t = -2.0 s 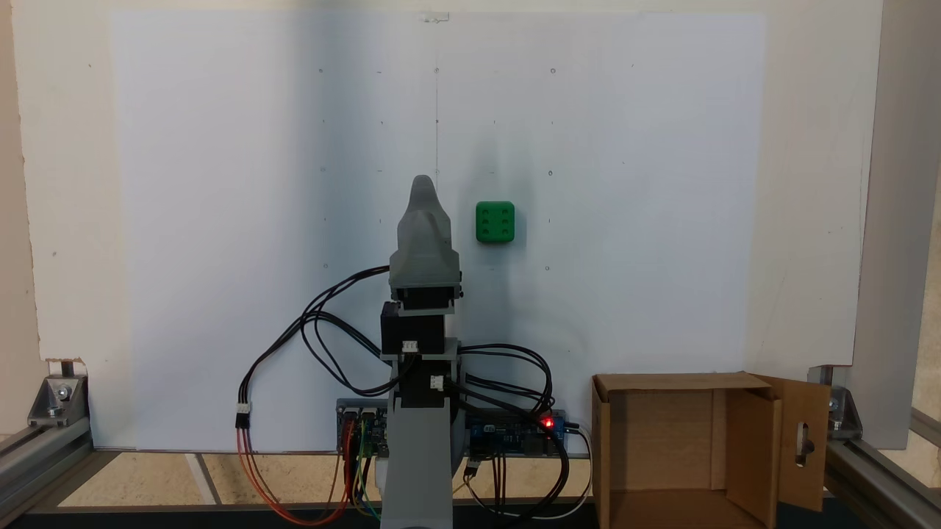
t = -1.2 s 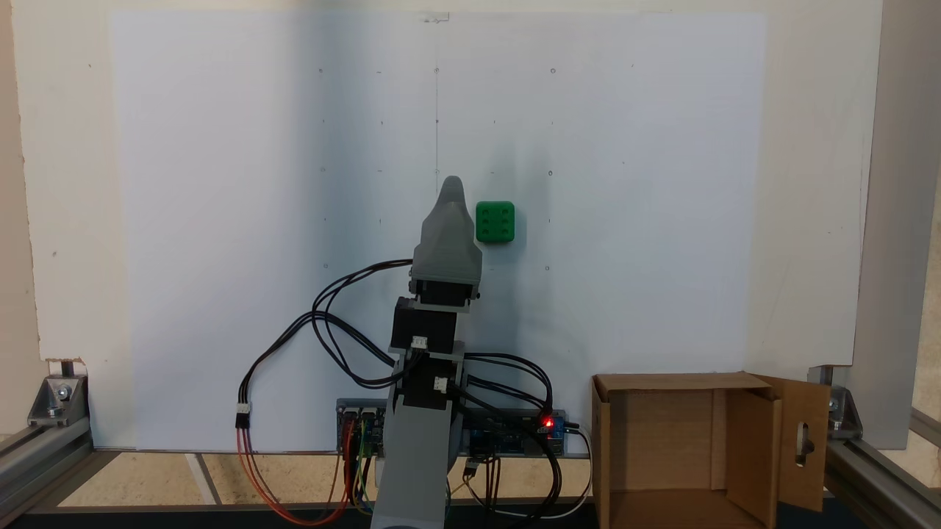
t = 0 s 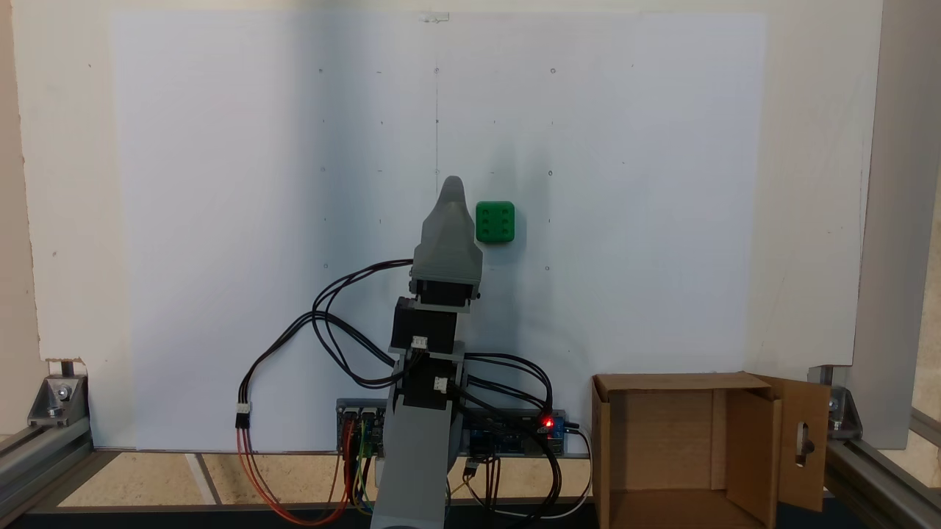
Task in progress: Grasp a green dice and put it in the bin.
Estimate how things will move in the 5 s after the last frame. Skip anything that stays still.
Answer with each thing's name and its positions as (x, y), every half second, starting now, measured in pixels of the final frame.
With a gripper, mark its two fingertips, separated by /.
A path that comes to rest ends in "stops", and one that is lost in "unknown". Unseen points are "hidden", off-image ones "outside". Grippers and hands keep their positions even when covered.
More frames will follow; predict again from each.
grey robot gripper: (451, 182)/(453, 178) (451, 182)/(453, 178) (453, 182)/(453, 178) (459, 179)/(454, 179) (465, 137)/(462, 144) (463, 203)/(457, 232) (480, 192)/(470, 249) (476, 185)/(473, 259) (478, 178)/(478, 253) (490, 179)/(488, 254) (493, 173)/(491, 250)

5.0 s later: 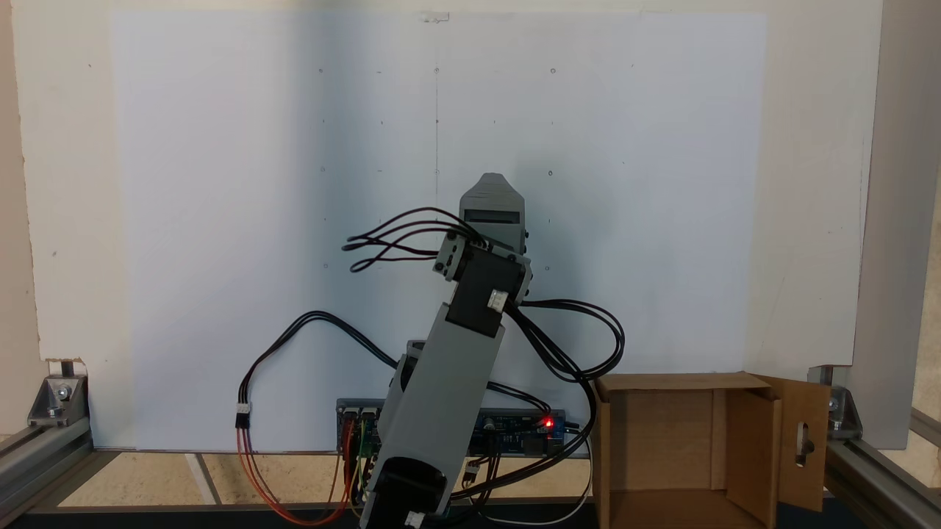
green dice: hidden hidden hidden hidden hidden hidden hidden hidden hidden (665, 360) (687, 431)
grey robot gripper: (493, 173)/(491, 250) (491, 173)/(489, 248) (490, 172)/(489, 247) (493, 172)/(491, 247) (496, 172)/(493, 245) (498, 170)/(496, 244) (498, 188)/(496, 244) (497, 204)/(495, 245) (496, 212)/(490, 253) (650, 333)/(613, 351) (707, 439)/(664, 437)

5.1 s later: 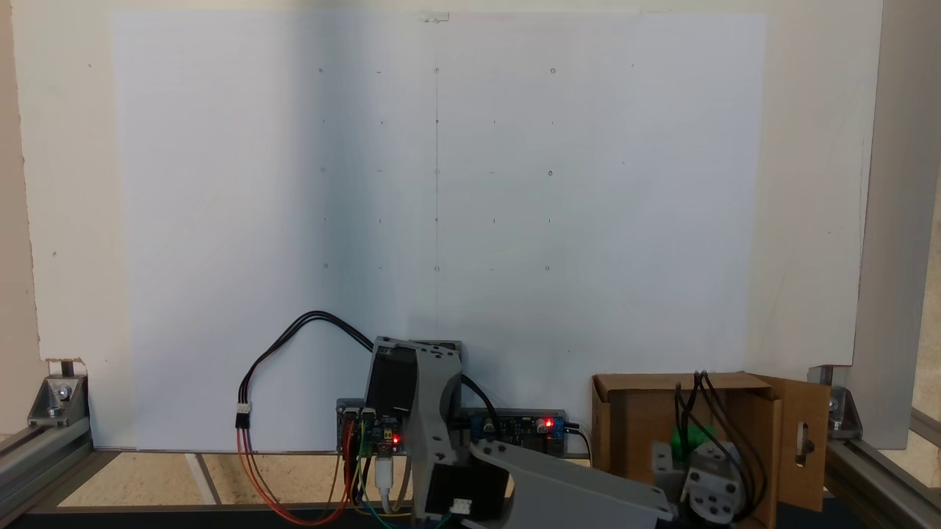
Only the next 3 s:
green dice: (692, 448) (665, 435) hidden (690, 451) stops
grey robot gripper: (712, 458)/(669, 453) (709, 461)/(632, 448) (739, 304)/(690, 317) (559, 123)/(553, 137) (431, 134)/(431, 141) (431, 161)/(431, 166) (431, 178)/(431, 181)

